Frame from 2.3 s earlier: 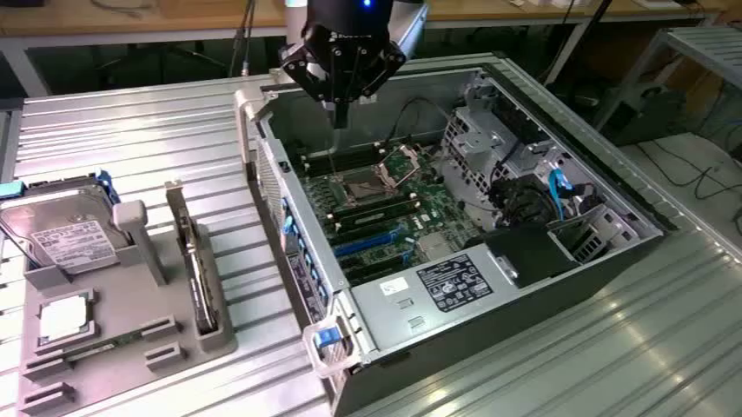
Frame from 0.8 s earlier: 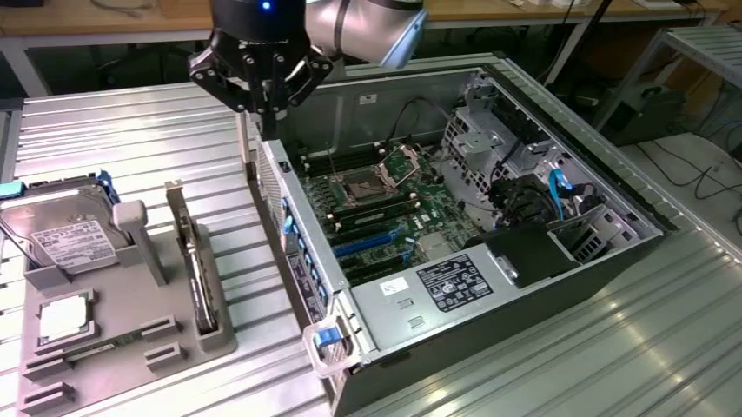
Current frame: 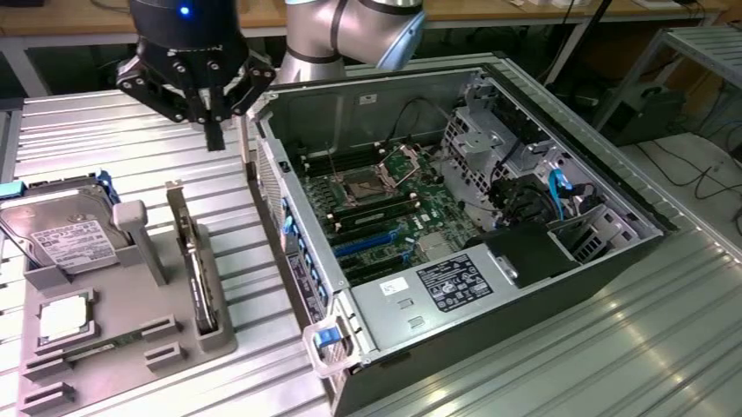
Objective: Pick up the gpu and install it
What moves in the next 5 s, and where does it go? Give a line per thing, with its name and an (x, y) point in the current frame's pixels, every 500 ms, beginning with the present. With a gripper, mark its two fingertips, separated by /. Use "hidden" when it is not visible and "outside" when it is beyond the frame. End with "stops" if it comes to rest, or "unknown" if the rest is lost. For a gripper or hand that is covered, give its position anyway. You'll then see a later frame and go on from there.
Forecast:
gripper: (215, 145)/(214, 145) (187, 150)/(186, 150) (162, 155)/(161, 156) (142, 159)/(141, 159) (142, 159)/(141, 159) (143, 159)/(139, 160) (157, 157)/(124, 161) (167, 164)/(112, 172) (170, 175)/(111, 184) (177, 180)/(119, 190) (183, 190)/(127, 200)

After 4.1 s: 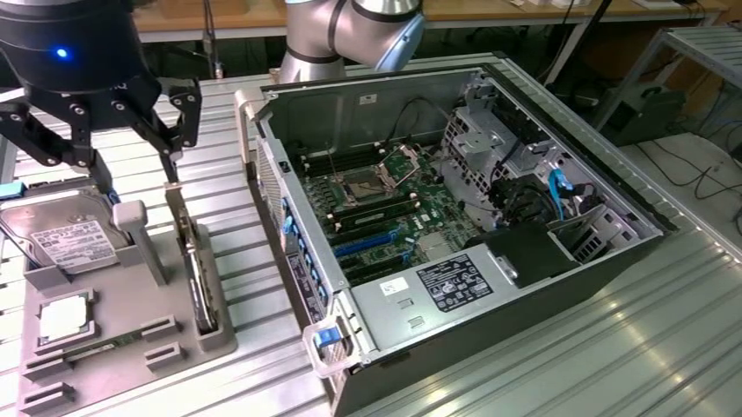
gripper: (171, 176)/(112, 185) (179, 181)/(122, 191) (184, 192)/(128, 203) (186, 206)/(129, 217) (185, 214)/(128, 225) (189, 220)/(134, 232) (194, 231)/(139, 242) (207, 233)/(155, 244) (211, 238)/(160, 249) (212, 242)/(162, 254) (214, 246)/(165, 259)

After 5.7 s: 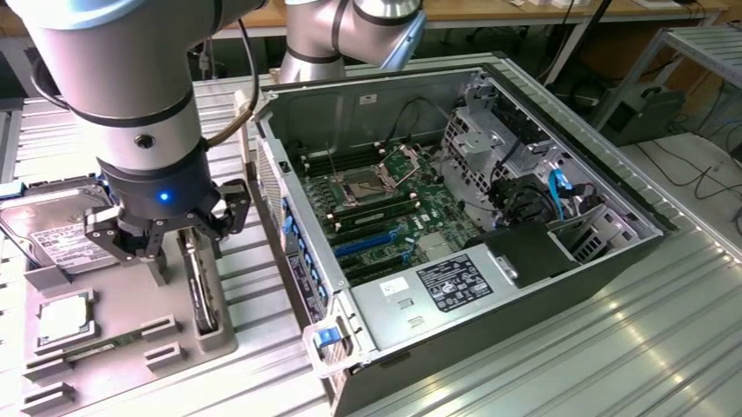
gripper: (215, 253)/(167, 266) (217, 257)/(170, 270) (218, 261)/(172, 275) (219, 266)/(174, 279) (220, 269)/(176, 283) (221, 274)/(178, 287) (221, 274)/(178, 287) (221, 274)/(178, 287) (215, 277)/(185, 286) stops

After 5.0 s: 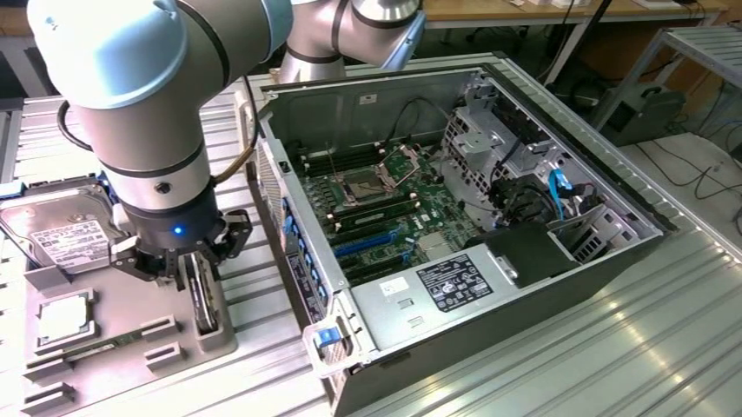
graphics card with metal bracket: (196, 271) (196, 271) (196, 271) (196, 271) (196, 271) (196, 271) (195, 268) (193, 261) (189, 250) (184, 240) (179, 223)
gripper: (215, 274)/(184, 284) (215, 274)/(184, 283) (211, 275)/(188, 282) (208, 276)/(192, 281) (208, 276)/(192, 281) (208, 276)/(192, 281) (207, 274)/(191, 278) (204, 265)/(187, 269) (200, 254)/(183, 259) (196, 243)/(178, 248) (191, 229)/(172, 233)

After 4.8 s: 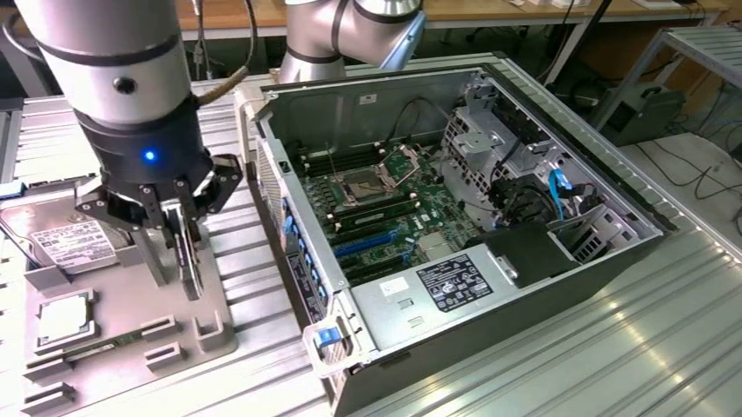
graphics card with metal bracket: (181, 231) (175, 213) (169, 198) (163, 180) (157, 162) (148, 144) (179, 140) (216, 137) (247, 136) (276, 135) (303, 134)
gripper: (194, 236)/(175, 240) (189, 221)/(169, 225) (184, 206)/(163, 211) (178, 189)/(156, 194) (172, 172)/(149, 176) (167, 153)/(143, 157) (193, 147)/(169, 151) (223, 143)/(201, 146) (257, 141)/(236, 145) (283, 140)/(263, 144) (306, 140)/(288, 143)

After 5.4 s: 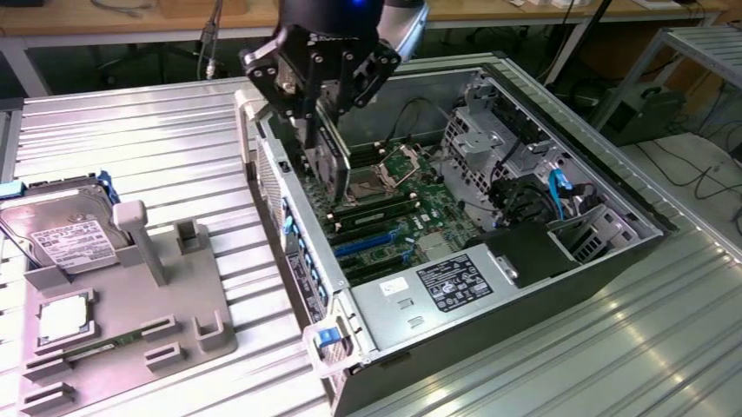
graphics card with metal bracket: (325, 134) (345, 134) (365, 132) (385, 131) (403, 130) (419, 127) (427, 128) (436, 129) (444, 129) stops
gripper: (325, 139)/(308, 142) (346, 138)/(329, 141) (366, 137)/(350, 140) (385, 136)/(370, 139) (404, 136)/(390, 139) (420, 135)/(406, 138) (435, 135)/(423, 137) (449, 134)/(437, 137) stops

